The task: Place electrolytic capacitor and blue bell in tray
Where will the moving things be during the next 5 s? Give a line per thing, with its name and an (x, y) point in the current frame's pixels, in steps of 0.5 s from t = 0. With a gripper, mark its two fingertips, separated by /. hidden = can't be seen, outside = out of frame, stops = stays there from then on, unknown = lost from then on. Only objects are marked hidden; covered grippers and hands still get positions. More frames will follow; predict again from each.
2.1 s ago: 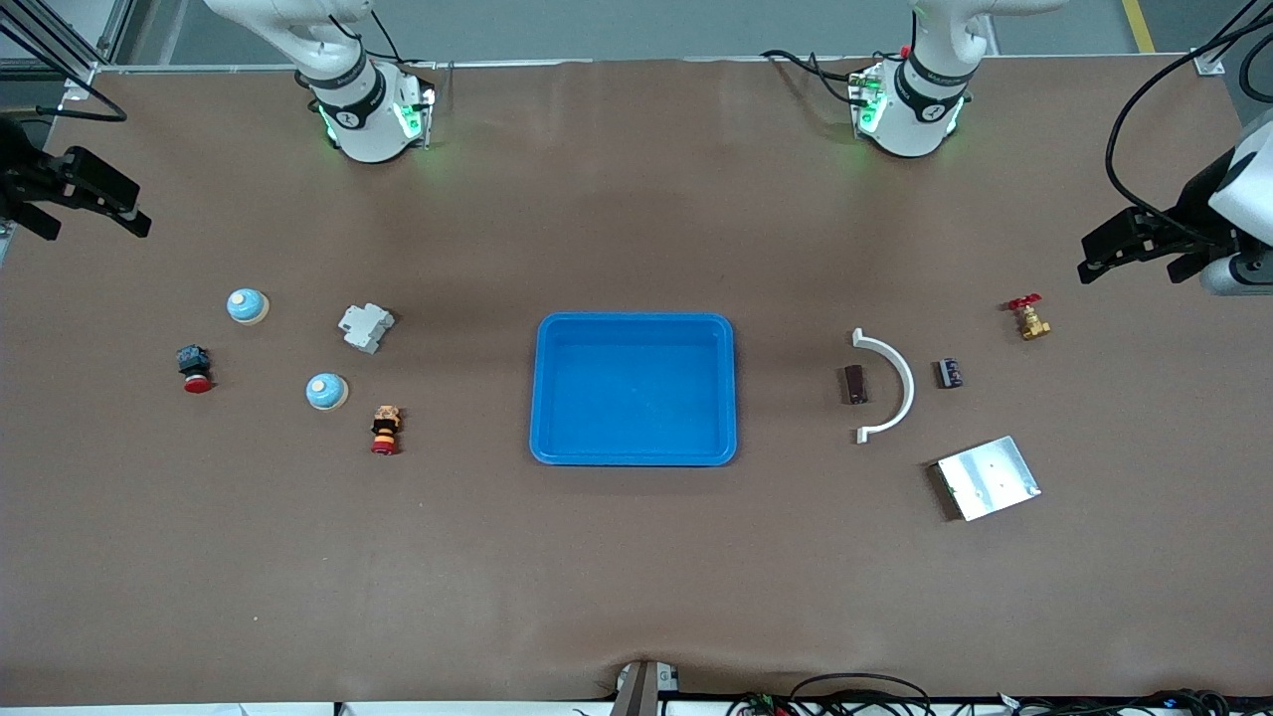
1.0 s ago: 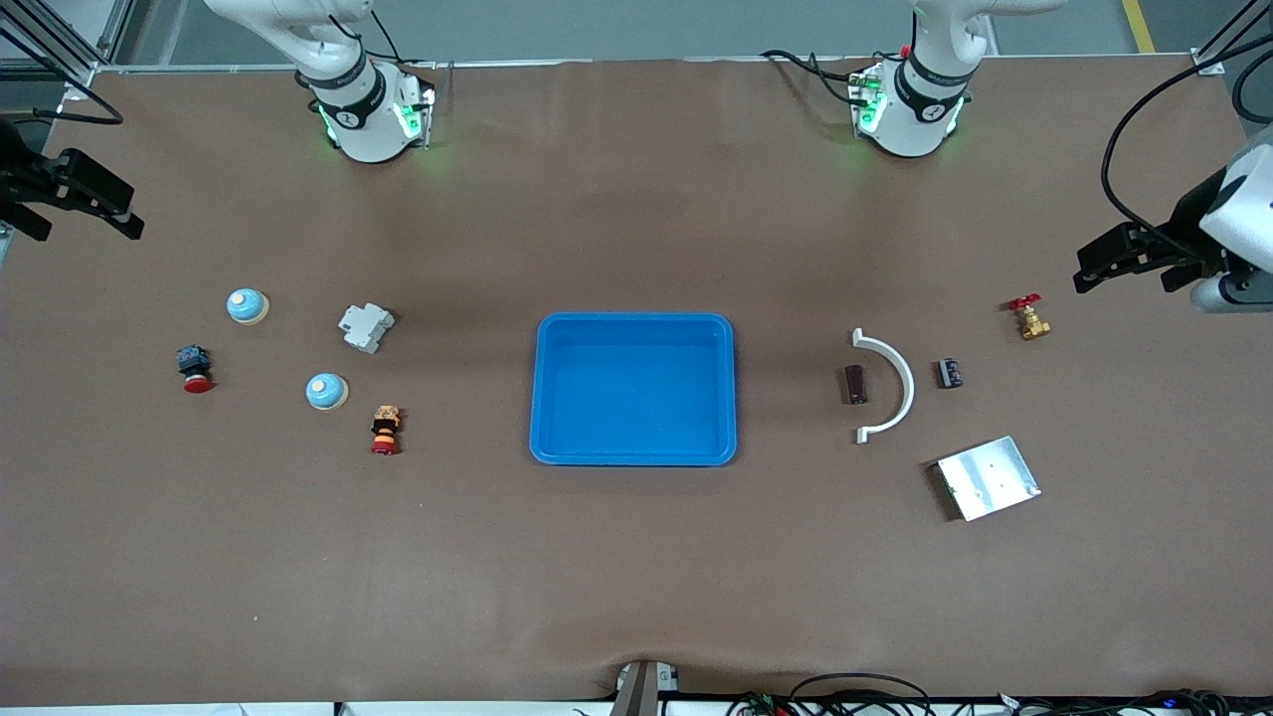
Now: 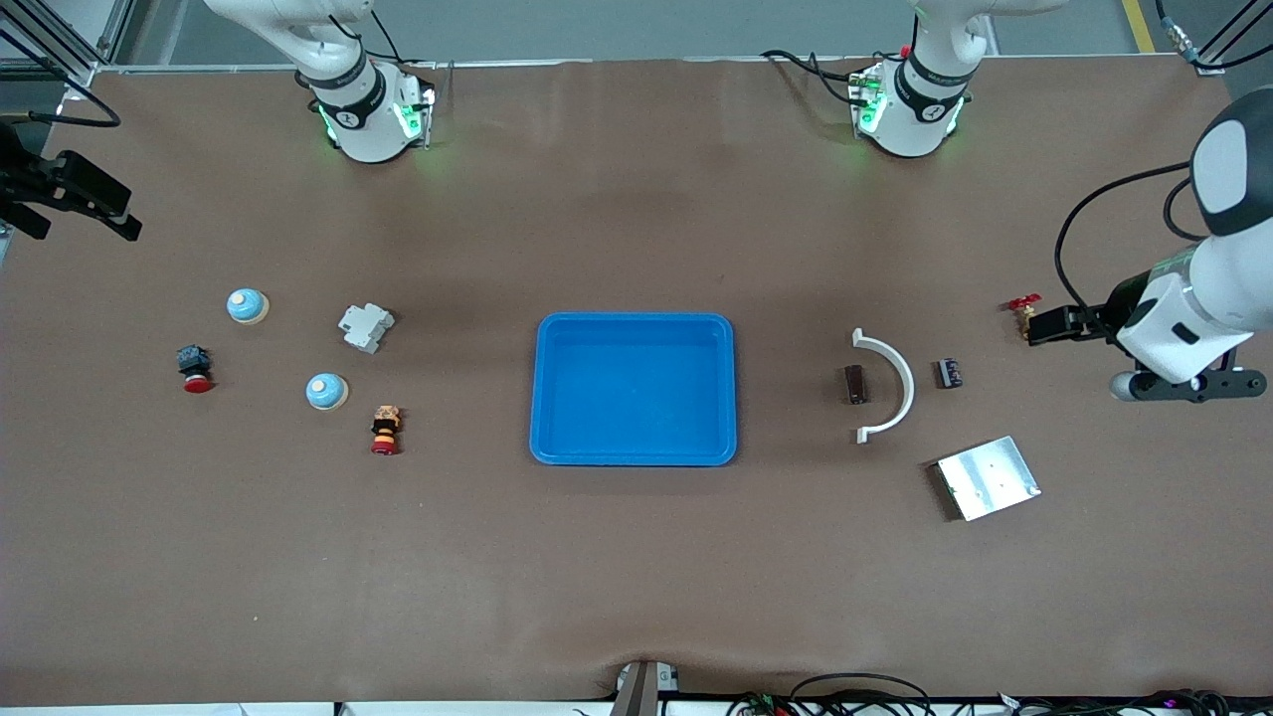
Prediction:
robot's left gripper: (1033, 339)/(1104, 336) (1013, 369)/(1079, 366) (982, 376)/(1042, 373) (963, 375)/(1019, 371) (952, 371)/(1006, 368) (952, 367)/(1004, 362) (940, 369)/(990, 363) (931, 376)/(980, 370) (933, 378)/(970, 373) (944, 384)/(962, 382) (951, 391)/(969, 389)
robot's right gripper: (50, 232)/(134, 233) (50, 232)/(134, 233) (53, 231)/(137, 232) (75, 236)/(155, 237) (127, 254)/(200, 255) (148, 275)/(218, 270) (166, 268)/(230, 260) (158, 275)/(217, 266) (183, 290)/(239, 281) (210, 313)/(260, 305) (225, 316)/(273, 308)

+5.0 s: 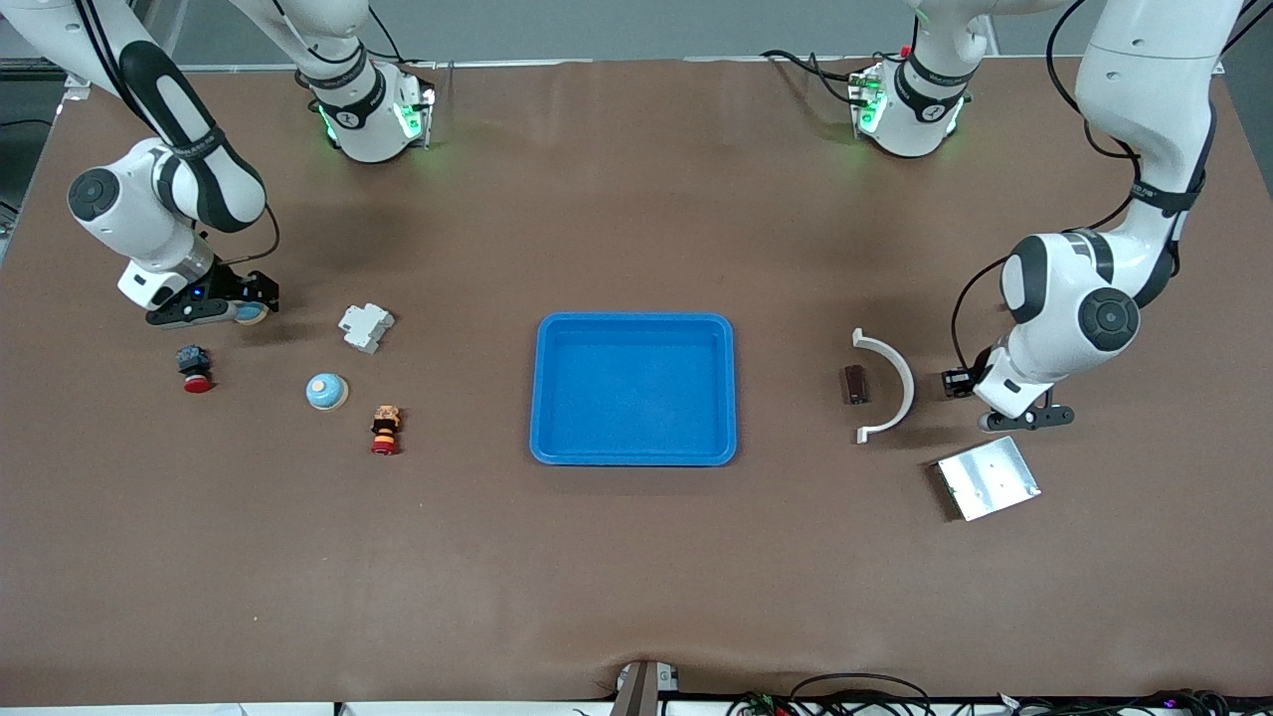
light blue bell: (247, 306) (249, 306) (249, 306) (247, 309) (245, 306) (256, 288) (298, 274) (355, 273) (426, 278) (493, 309) (530, 341)
black electrolytic capacitor: (955, 382) (962, 364) (908, 346) (811, 348) (743, 357) (707, 367) (694, 370) hidden hidden hidden hidden
robot's left gripper: (951, 391)/(969, 389) (956, 373)/(976, 369) (905, 356)/(925, 348) (807, 353)/(826, 342) (751, 357)/(769, 346) (716, 361)/(732, 350) (701, 372)/(715, 360) (691, 372)/(705, 361) (686, 371)/(700, 359) (686, 373)/(702, 360) (680, 381)/(710, 358)
robot's right gripper: (225, 316)/(273, 308) (225, 313)/(273, 304) (225, 312)/(271, 303) (233, 313)/(267, 307) (223, 315)/(258, 307) (239, 287)/(277, 284) (276, 272)/(317, 275) (345, 267)/(384, 275) (409, 268)/(446, 279) (491, 303)/(526, 318) (513, 336)/(547, 353)

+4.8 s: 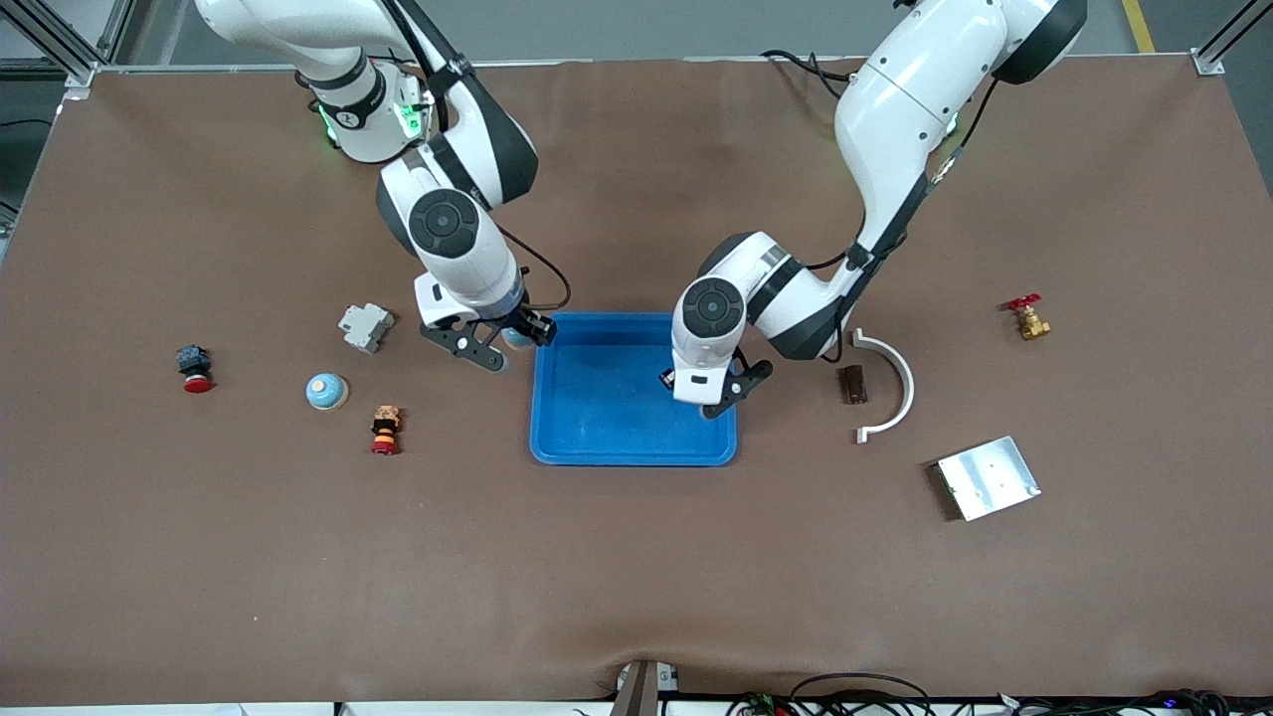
light blue bell: (519, 332) (543, 350) (562, 356) (580, 360) (587, 360) stops
robot's left gripper: (684, 377)/(707, 359) (680, 391)/(721, 362) (694, 404)/(736, 372) (736, 413)/(785, 387) (792, 430)/(847, 408) (845, 424)/(906, 409) (850, 405)/(910, 399) (830, 397)/(885, 393) (833, 390)/(886, 387) (827, 392)/(878, 388) (824, 389)/(874, 386)
robot's right gripper: (505, 324)/(540, 340) (529, 341)/(562, 358) (553, 349)/(584, 366) (567, 352)/(597, 369) (577, 354)/(606, 372) (576, 354)/(608, 374) (569, 354)/(613, 381) (522, 355)/(572, 380) (448, 343)/(504, 361) (373, 352)/(430, 360) (325, 365)/(380, 366)

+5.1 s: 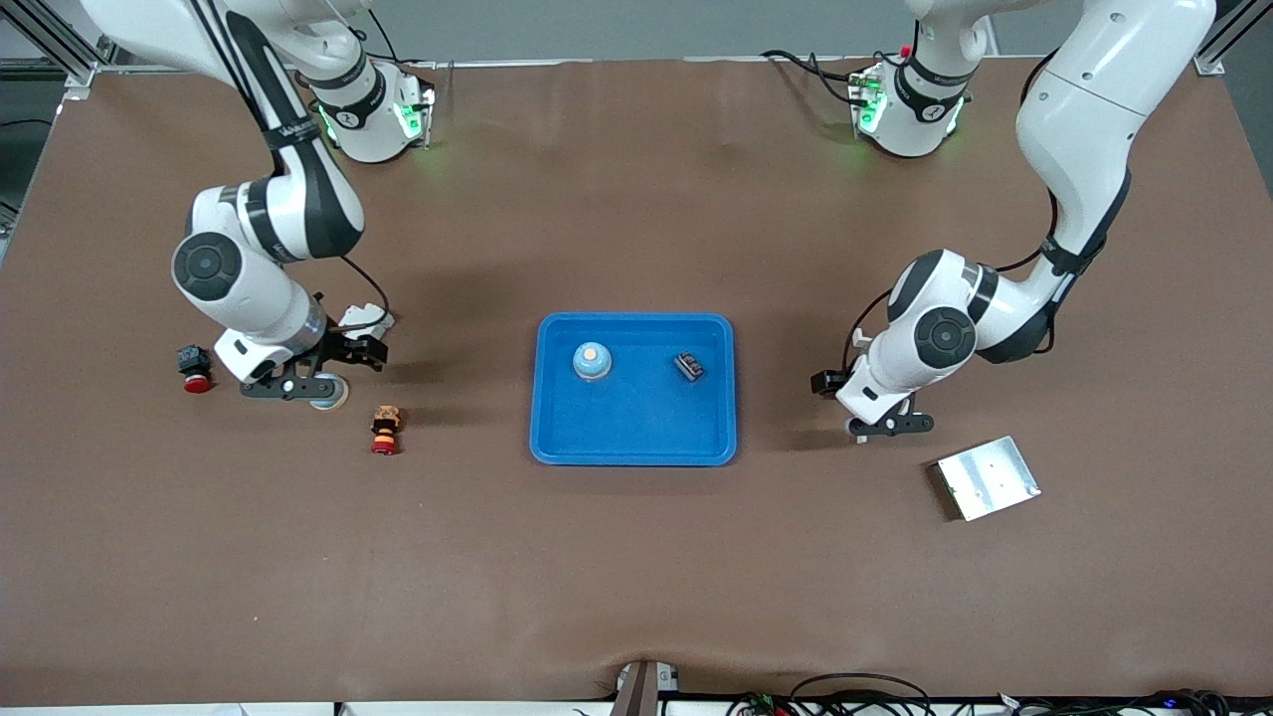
light blue bell: (326, 392) (326, 392) (326, 392) (326, 392) (326, 392) (326, 392) (326, 392) (326, 393) (326, 397) (357, 400) (417, 398)
dark brown electrolytic capacitor: (855, 384) (855, 384) (847, 384) (845, 386) (835, 398) (815, 407) (776, 410) (729, 415) (698, 422) (685, 420) (684, 416)
robot's left gripper: (824, 389)/(874, 386) (829, 388)/(867, 386) (844, 390)/(861, 389) (843, 392)/(860, 390) (835, 409)/(853, 405) (820, 420)/(838, 415) (775, 421)/(793, 413) (732, 426)/(749, 418) (701, 430)/(717, 419) (689, 421)/(703, 409) (687, 421)/(699, 408)
robot's right gripper: (320, 366)/(375, 366) (291, 373)/(345, 369) (282, 385)/(334, 380) (287, 394)/(339, 389) (298, 398)/(348, 393) (299, 398)/(349, 393) (301, 399)/(348, 393) (308, 401)/(343, 396) (306, 402)/(341, 396) (341, 405)/(376, 402) (402, 398)/(438, 401)

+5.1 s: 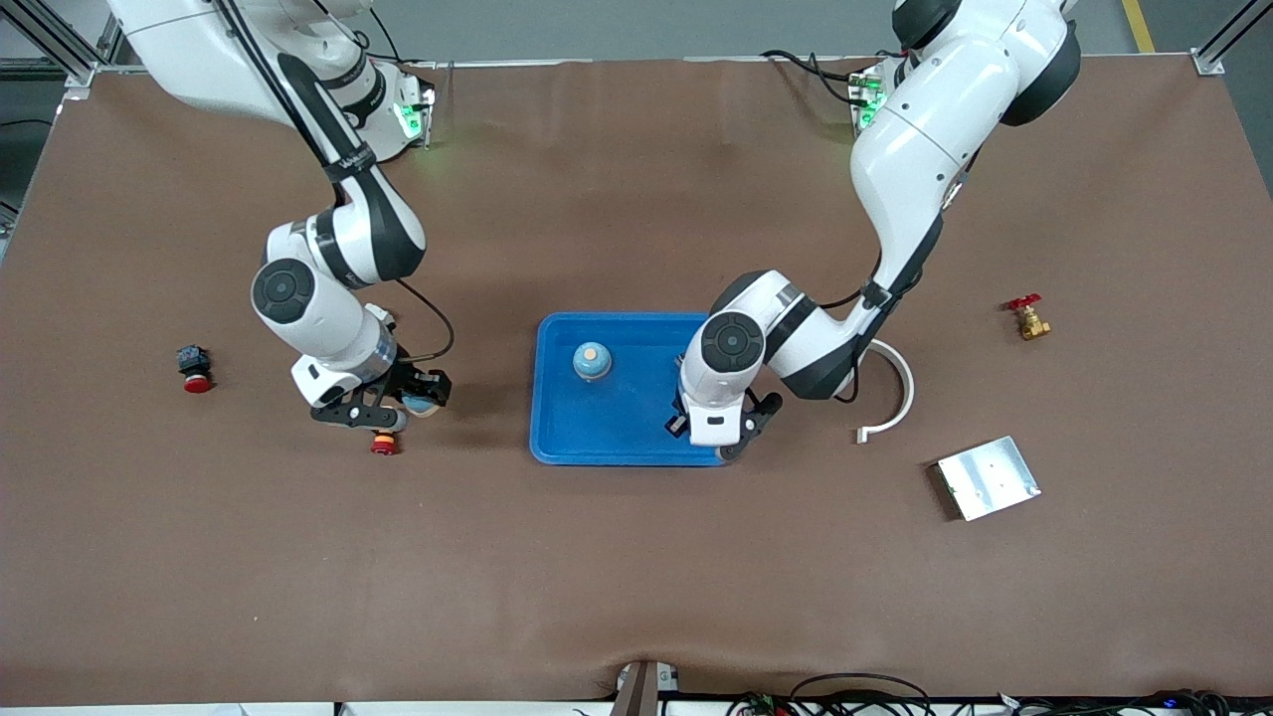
light blue bell: (422, 398) (481, 394) (539, 396) (559, 404) (583, 406) stops
robot's left gripper: (687, 420)/(699, 407) (681, 415)/(692, 402) (680, 416)/(692, 403) (670, 432)/(703, 395) (677, 447)/(711, 408) (714, 479)/(745, 435) (801, 517)/(831, 467) (946, 543)/(980, 494) (1023, 542)/(1064, 500) (1081, 535)/(1134, 503) (1096, 501)/(1161, 484)
robot's right gripper: (406, 399)/(442, 401) (460, 392)/(495, 399) (524, 390)/(558, 404) (542, 397)/(574, 414) (570, 398)/(600, 416) (573, 399)/(602, 418) (575, 400)/(605, 419) (574, 399)/(609, 421) (570, 399)/(613, 426) (557, 396)/(603, 421) (504, 389)/(558, 411)

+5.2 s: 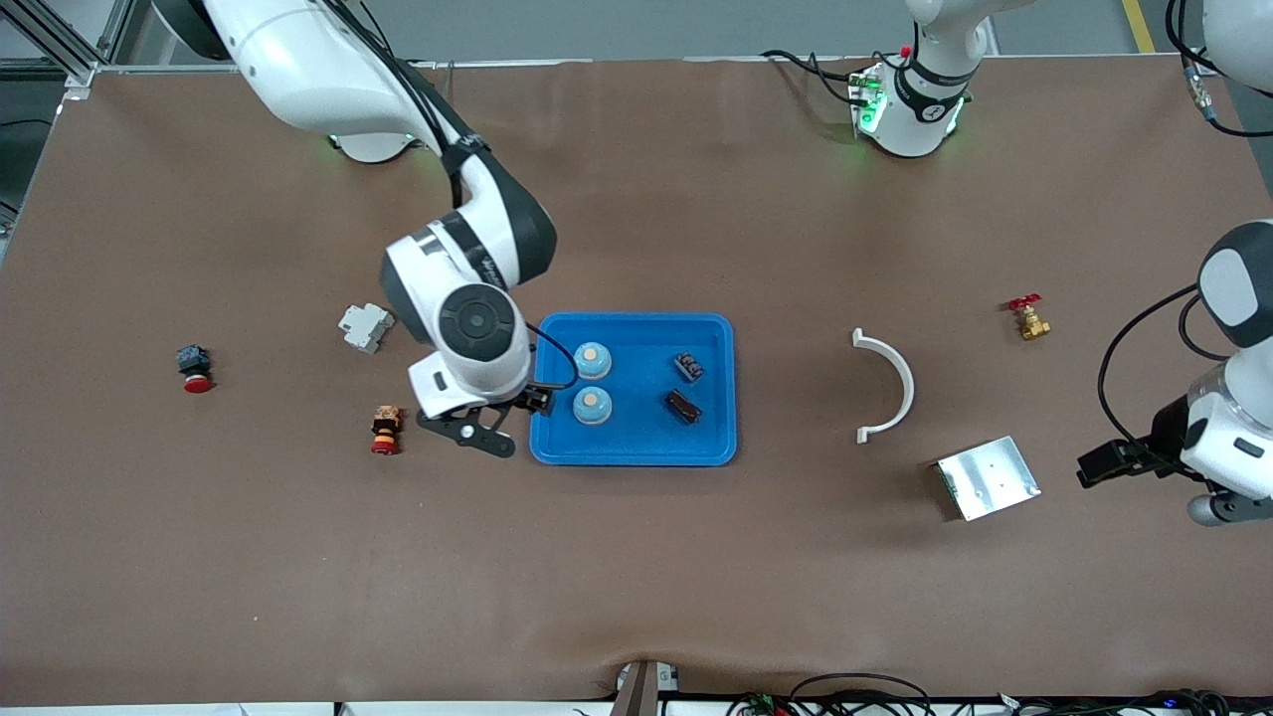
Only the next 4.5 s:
robot's left gripper: (1087, 482)/(1155, 471) (1060, 435)/(1132, 431) (1104, 396)/(1186, 390) (1099, 358)/(1181, 350) (1108, 323)/(1189, 314) (1143, 294)/(1225, 282) (1126, 292)/(1204, 281) (1115, 292)/(1191, 281) stops
robot's right gripper: (474, 386)/(530, 407) (357, 378)/(422, 397) (177, 352)/(256, 359) (89, 329)/(168, 326) (17, 311)/(101, 304) (4, 264)/(93, 257) (14, 253)/(102, 247) (18, 254)/(105, 248) (40, 258)/(126, 249) (67, 258)/(152, 252)

